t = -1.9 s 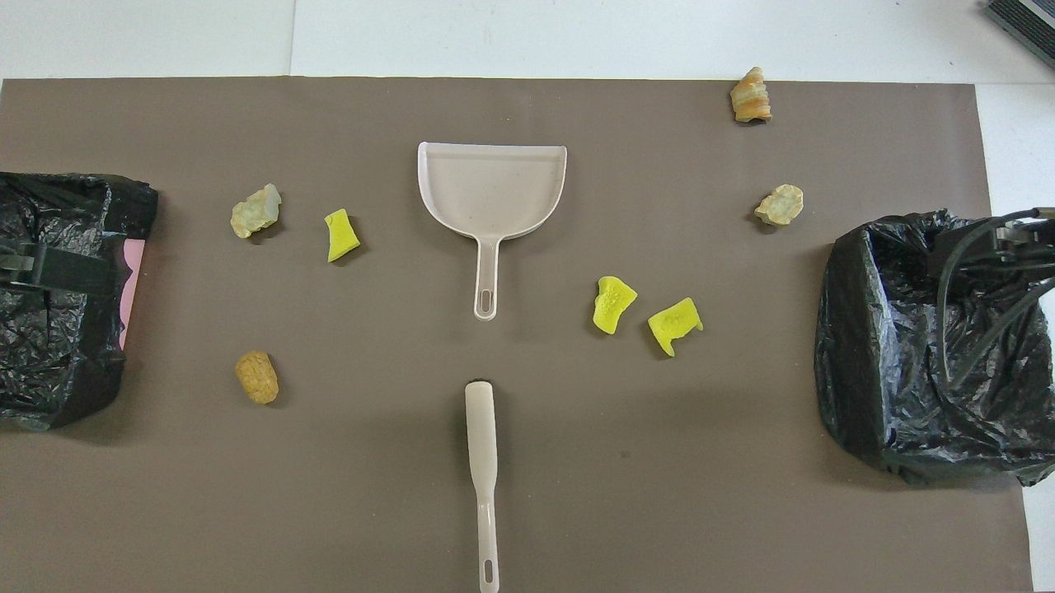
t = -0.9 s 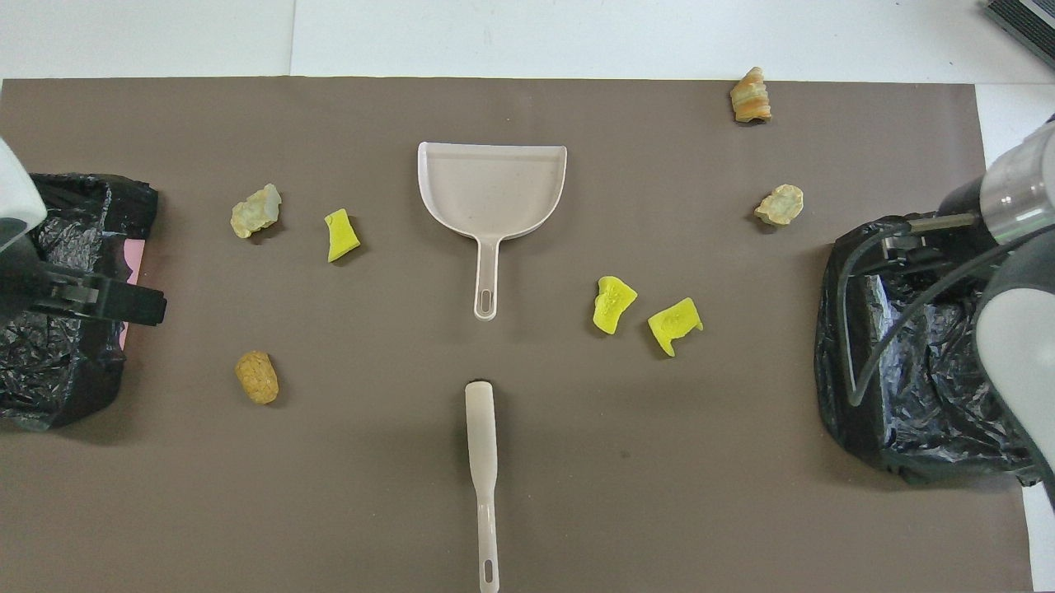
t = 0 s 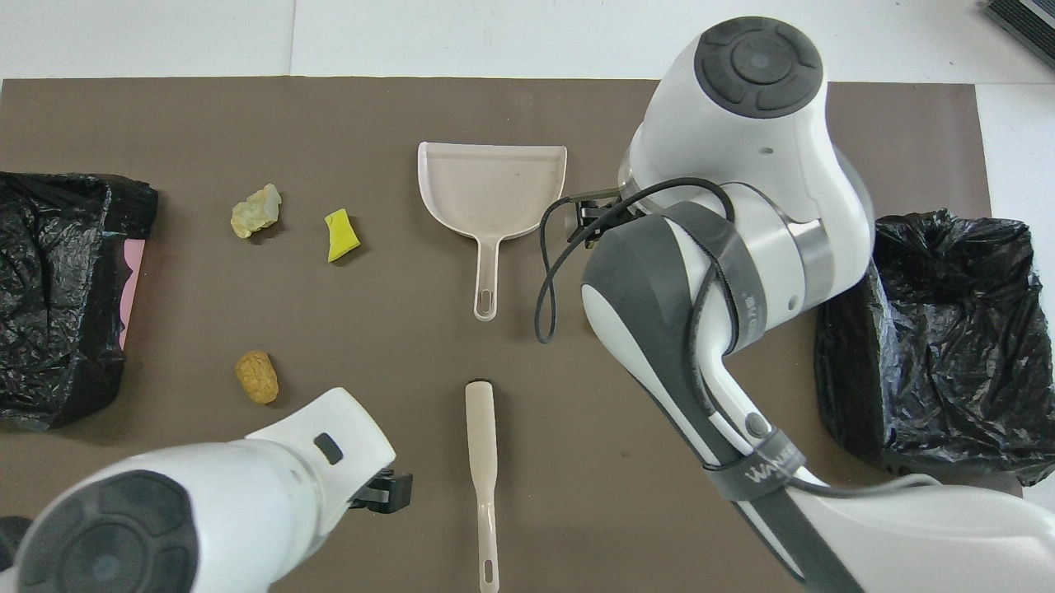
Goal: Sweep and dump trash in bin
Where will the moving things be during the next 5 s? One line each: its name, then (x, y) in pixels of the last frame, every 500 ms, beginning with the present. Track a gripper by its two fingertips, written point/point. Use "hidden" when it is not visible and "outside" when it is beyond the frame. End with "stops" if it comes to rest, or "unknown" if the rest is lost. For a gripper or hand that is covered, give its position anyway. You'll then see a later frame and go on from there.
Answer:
beige dustpan: (491, 204) (491, 204) (491, 204) (492, 204) (496, 203) (499, 192) (517, 172) (529, 203) (533, 256) (537, 288) (536, 299)
beige hand brush: (483, 481) (483, 481) (483, 481) (483, 481) (484, 481) (489, 478) (476, 464) (387, 366) (270, 273) (203, 237) (211, 248)
robot's left gripper: (386, 478)/(299, 470) (478, 514)/(404, 508) (511, 544)/(446, 539) (513, 547)/(462, 544) (503, 545)/(472, 544) (499, 541)/(481, 540) (487, 527)/(469, 526) (400, 430)/(380, 431) (270, 326)/(250, 325) (197, 293)/(176, 292) (199, 302)/(179, 301)
robot's right gripper: (663, 232)/(589, 238) (582, 243)/(516, 241) (537, 266)/(477, 262) (524, 271)/(470, 268) (506, 268)/(486, 267) (519, 252)/(499, 254) (563, 226)/(544, 235) (601, 235)/(588, 251) (611, 252)/(607, 272) (618, 272)/(619, 292) (617, 273)/(619, 293)

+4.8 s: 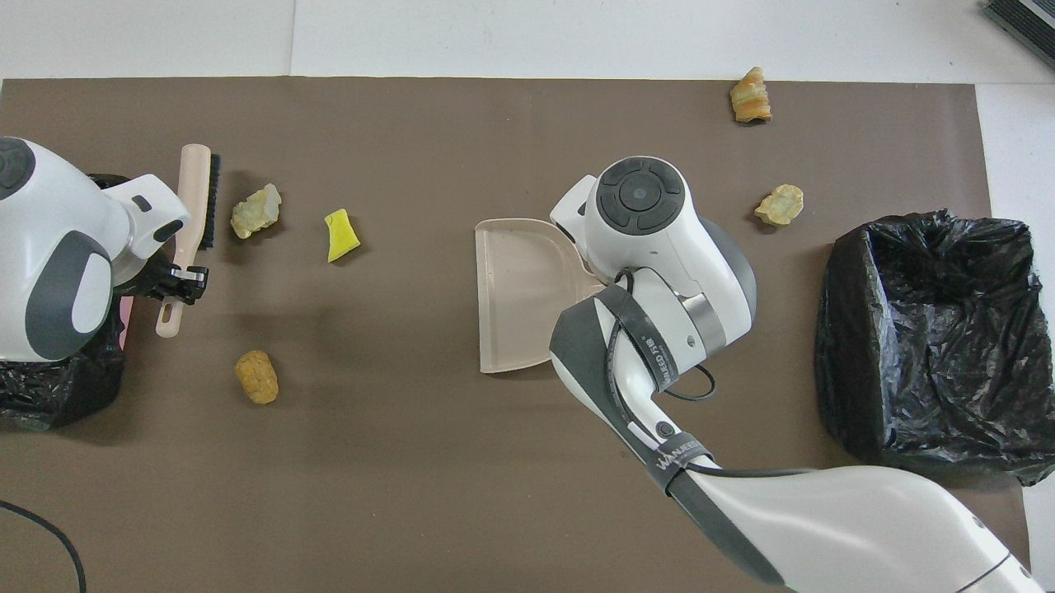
beige dustpan: (539, 295) (534, 303) (529, 303) (516, 306) (516, 306) (516, 309) (515, 314) stops
beige hand brush: (186, 237) (238, 261) (322, 296) (421, 341) (444, 355) (367, 384) (277, 400) (236, 413) (286, 411) (383, 385) (450, 375)
pale bread piece: (256, 211) (275, 220) (359, 256) (460, 296) (498, 317) (506, 323) (506, 327) (506, 329) (506, 330) (505, 331) (517, 335)
small yellow sponge piece: (341, 236) (344, 237) (391, 258) (504, 288) (528, 291) (532, 292) stops
brown nugget: (257, 377) (257, 377) (257, 377) hidden hidden hidden hidden (257, 377) (301, 359) (403, 321) (477, 306)
robot's left gripper: (191, 296)/(171, 295) (231, 318)/(212, 315) (316, 354)/(299, 350) (415, 400)/(398, 396) (453, 414)/(435, 411) (389, 439)/(368, 442) (278, 452)/(257, 460) (256, 475)/(236, 486) (317, 456)/(299, 466) (410, 430)/(393, 436) (467, 425)/(449, 425)
robot's right gripper: (618, 272)/(620, 292) (613, 276)/(615, 296) (607, 283)/(608, 304) (598, 291)/(598, 311) stops

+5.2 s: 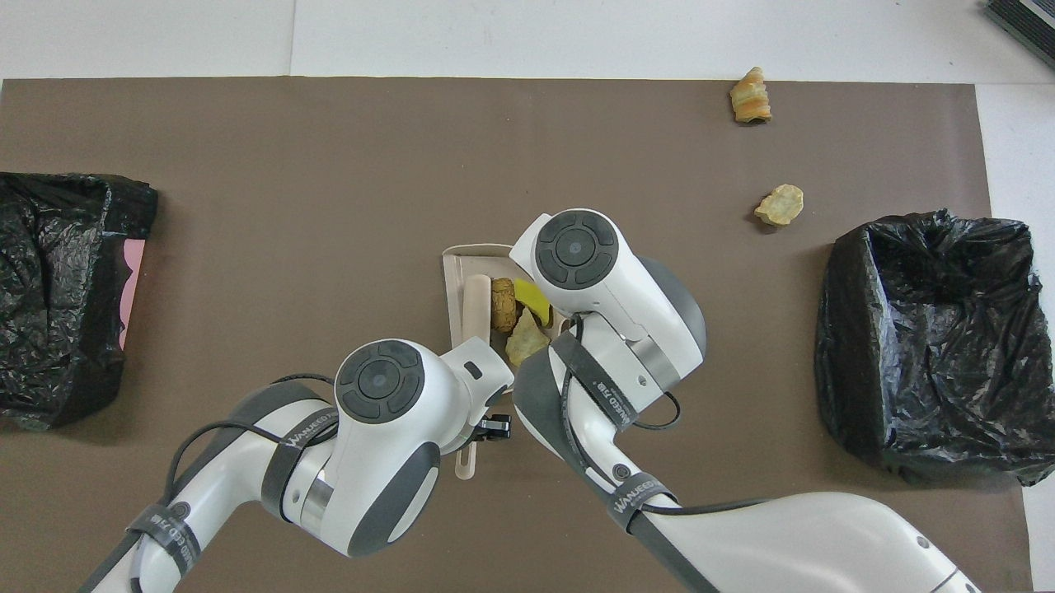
beige dustpan: (511, 320) (538, 296) (582, 269) (681, 245) (811, 238) (922, 266) (998, 316) (1042, 352) (1046, 357) (1048, 339) (1050, 318)
beige hand brush: (473, 374) (443, 390) (438, 422) (472, 493) (480, 512) stops
pale bread piece: (526, 338) (555, 320) (601, 296) (701, 276) (829, 271) (941, 299) (1010, 343) (1021, 381) (956, 381) (935, 377) (935, 377)
small yellow sponge piece: (531, 300) (559, 282) (608, 255) (706, 230) (834, 225) (945, 251) (1015, 296) (1046, 325) hidden hidden (987, 356)
brown nugget: (503, 305) (526, 288) (569, 262) (665, 238) (791, 233) (901, 259) (968, 308) (992, 343) (966, 335) (957, 329) (956, 328)
robot's left gripper: (480, 431)/(462, 430) (438, 429)/(419, 428) (440, 473)/(420, 473) (486, 564)/(467, 565) (495, 584)/(477, 586) (507, 584)/(466, 589) (513, 543)/(447, 546) (440, 404)/(367, 402) (262, 291)/(172, 284) (146, 273)/(43, 258) (132, 267)/(30, 248)
robot's right gripper: (592, 295)/(594, 314) (615, 276)/(615, 297) (674, 250)/(675, 272) (792, 220)/(795, 243) (925, 213)/(929, 237) (1042, 240)/(1048, 264) outside outside outside outside outside

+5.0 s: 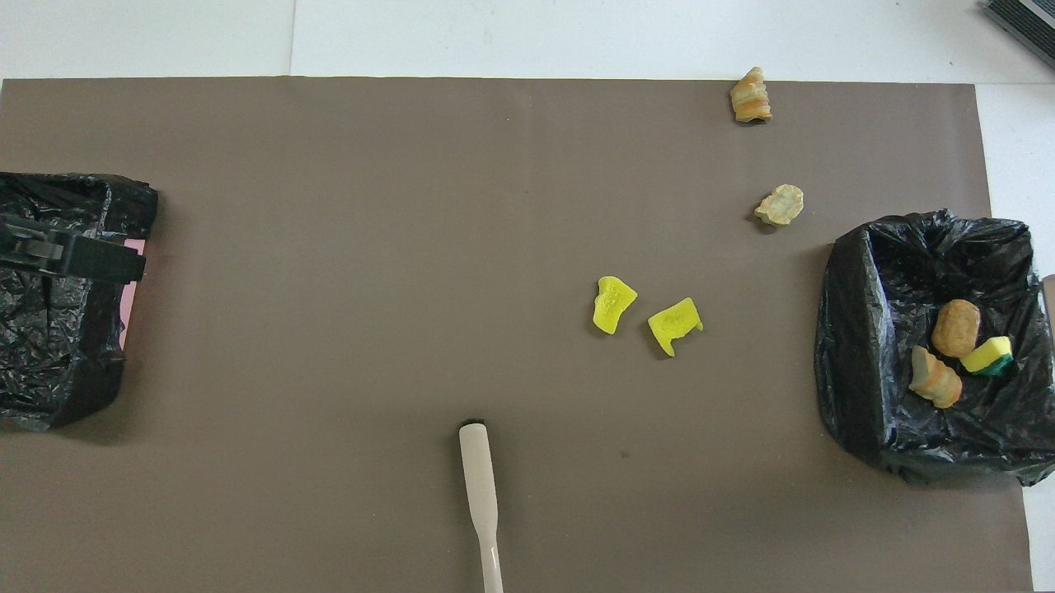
beige dustpan: (1052, 316) (1000, 366) (888, 358) (750, 318) (653, 277) (580, 253) (533, 248) (497, 250) stops
small yellow sponge piece: (987, 356) hidden (976, 392) hidden (978, 392) stops
robot's left gripper: (133, 267)/(31, 248) (128, 275)/(24, 256) (118, 279)/(13, 261) (113, 279)/(8, 262) (110, 279)/(5, 262) (110, 279)/(5, 262) (110, 279)/(5, 262) (110, 279)/(5, 262) (110, 282)/(6, 265) (145, 289)/(45, 269) (356, 301)/(276, 286)
robot's right gripper: outside outside (1016, 354)/(1016, 380) (857, 339)/(850, 361) (733, 329)/(718, 345) (620, 328)/(600, 335) (521, 320)/(501, 320) (518, 314)/(470, 311) (534, 371)/(469, 373) (511, 469)/(445, 480) (520, 550)/(456, 563)

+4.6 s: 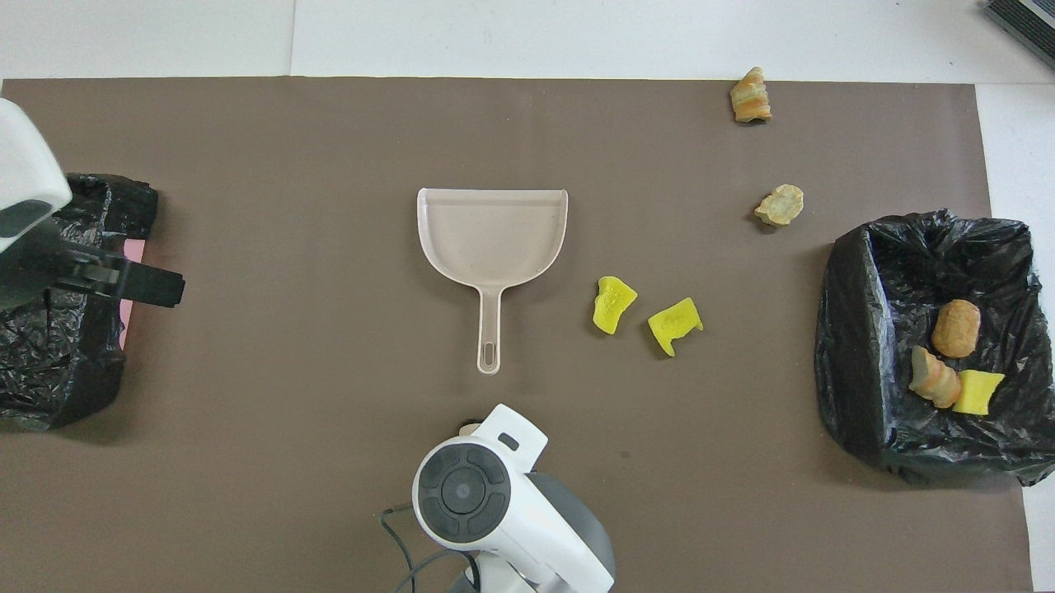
beige dustpan: (491, 250) (491, 250) (491, 250) (491, 250) (491, 250) (491, 250) (493, 248) (487, 257) (468, 281) (465, 310) (479, 333)
beige hand brush: (483, 511) (483, 511) (484, 511) (502, 503) (566, 462) (642, 397) (698, 310) (747, 215) (781, 135) (804, 101) (778, 122)
robot's left gripper: (179, 290)/(83, 268) (386, 307)/(309, 293) (487, 323)/(421, 314) (517, 329)/(455, 323) (519, 328)/(461, 324) (509, 329)/(470, 327) (499, 328)/(479, 327) (472, 329)/(452, 323) (406, 344)/(392, 328) (381, 351)/(373, 331) (386, 368)/(381, 348)
robot's right gripper: (514, 487)/(449, 498) (520, 560)/(457, 573) (513, 568)/(473, 575) (511, 557)/(493, 558) (578, 515)/(560, 515) (655, 446)/(636, 445) (722, 345)/(704, 347) (779, 250)/(762, 255) (819, 165)/(803, 176) (848, 117)/(835, 131) (836, 135)/(825, 149)

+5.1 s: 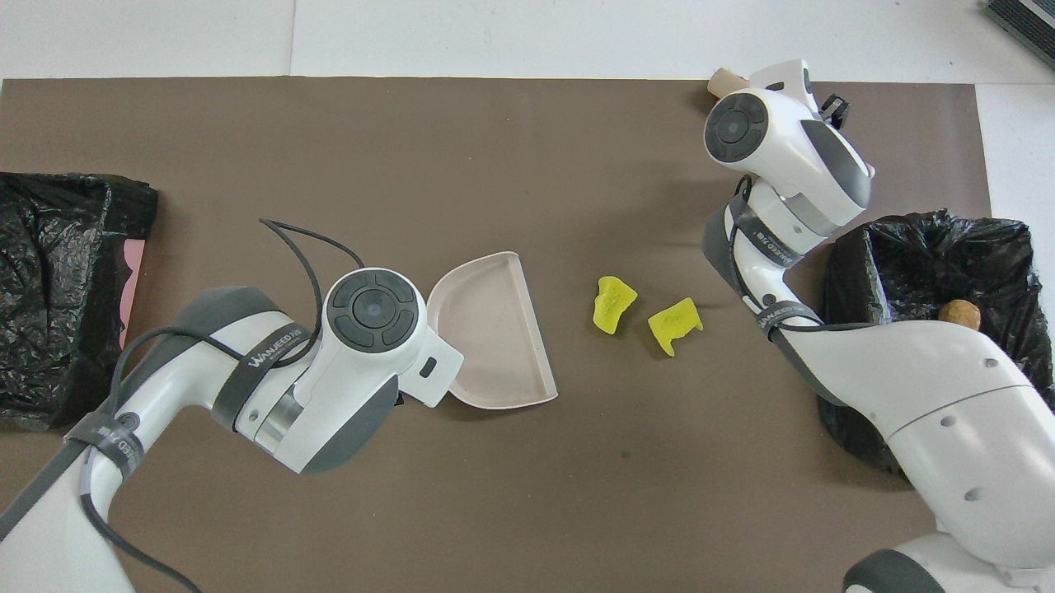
beige hand brush: (775, 125) (742, 184) (694, 271) (727, 273) (797, 225) (823, 233) (756, 273) (703, 304) (713, 328) (679, 344) (580, 369)
striped croissant piece: hidden (696, 176) (643, 261) (628, 292) (628, 292) (628, 292) (626, 293) (605, 304) (602, 306) (599, 308) (504, 334)
pale yellow bread chunk: hidden hidden (780, 204) hidden (781, 205) (789, 211) (737, 244) (655, 289) (641, 296) (635, 298) (541, 328)
yellow sponge piece: (613, 303) (613, 303) (613, 303) (593, 321) (593, 321) (593, 321) (591, 322) (562, 334) (557, 336) (557, 336) (462, 348)
notched yellow sponge piece: (674, 324) (674, 324) hidden (674, 324) (674, 324) (674, 324) (673, 326) (657, 342) (654, 344) (640, 347) (547, 374)
robot's right gripper: (828, 138)/(817, 152) (797, 194)/(787, 208) (740, 297)/(730, 310) (773, 296)/(759, 308) (836, 260)/(820, 269) (842, 272)/(824, 276) (775, 310)/(758, 314) (712, 350)/(695, 355) (769, 352)/(752, 355) (700, 385)/(684, 388) (601, 415)/(585, 418)

